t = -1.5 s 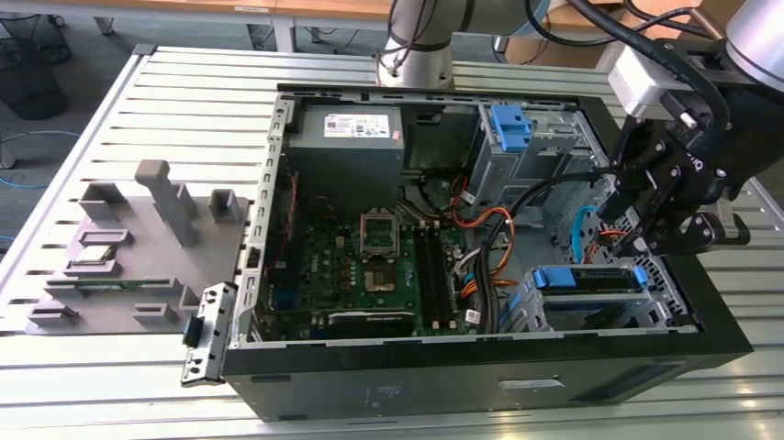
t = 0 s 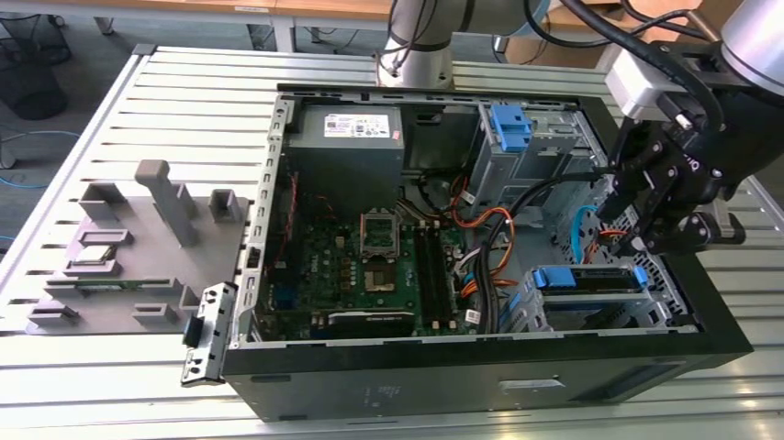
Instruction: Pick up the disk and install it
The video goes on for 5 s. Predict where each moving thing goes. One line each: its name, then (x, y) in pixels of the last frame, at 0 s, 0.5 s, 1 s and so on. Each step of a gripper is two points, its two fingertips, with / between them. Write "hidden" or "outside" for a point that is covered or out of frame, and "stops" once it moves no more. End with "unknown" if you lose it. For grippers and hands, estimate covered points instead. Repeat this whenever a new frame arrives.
gripper: (609, 214)/(624, 249) (608, 212)/(622, 246) (609, 210)/(624, 243) (608, 207)/(622, 240) (608, 206)/(622, 239) (609, 205)/(623, 237) (609, 205)/(623, 237) (612, 200)/(626, 233) stops

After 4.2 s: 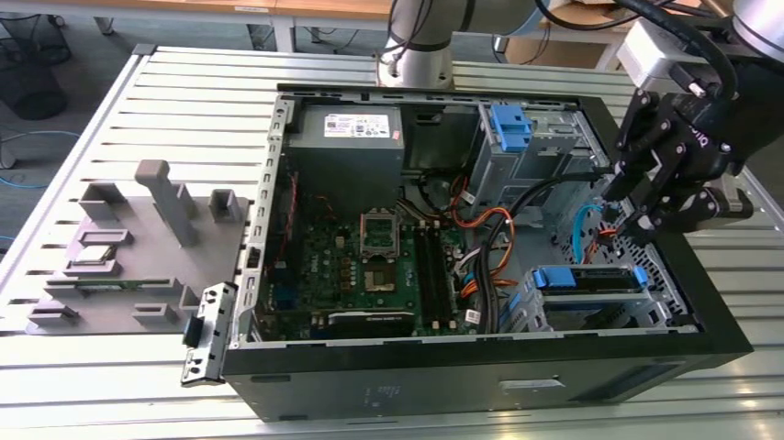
gripper: (615, 196)/(630, 229) (614, 196)/(628, 229) (611, 198)/(625, 230) (610, 201)/(625, 233) (610, 201)/(625, 233) (610, 201)/(625, 233) (610, 202)/(625, 233) (611, 205)/(623, 230) (612, 209)/(621, 227) (615, 214)/(618, 222) (615, 215)/(618, 221)

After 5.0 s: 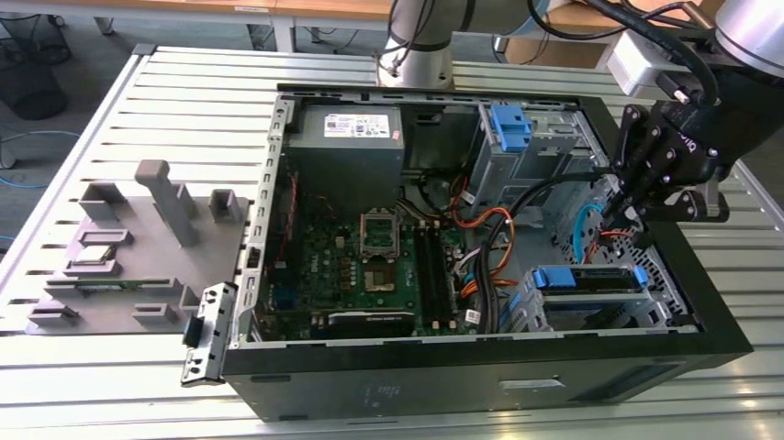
gripper: (615, 215)/(618, 221) (615, 215)/(618, 221) (615, 216)/(618, 221) (614, 217)/(616, 222) (614, 222)/(616, 227) (614, 228)/(617, 233) (615, 232)/(617, 237) (614, 234)/(616, 240) stops

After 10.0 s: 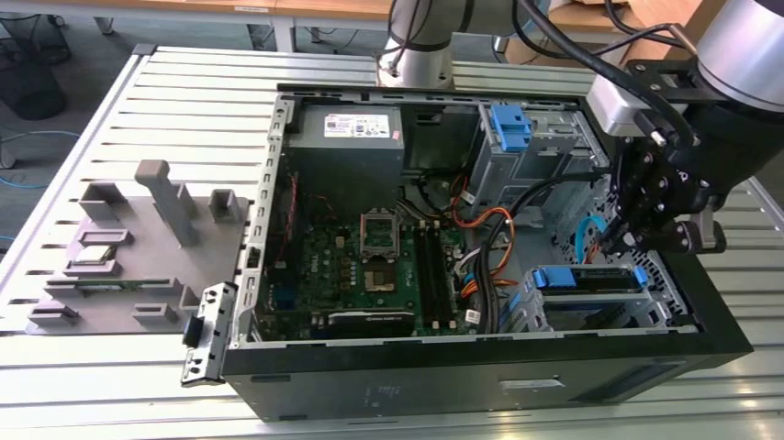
gripper: (616, 239)/(618, 245) (617, 242)/(620, 248) (615, 248)/(617, 254) (614, 255)/(617, 260) (613, 260)/(616, 266) (613, 263)/(616, 269) (615, 263)/(618, 269) (615, 263)/(618, 269) (610, 261)/(613, 267) stops

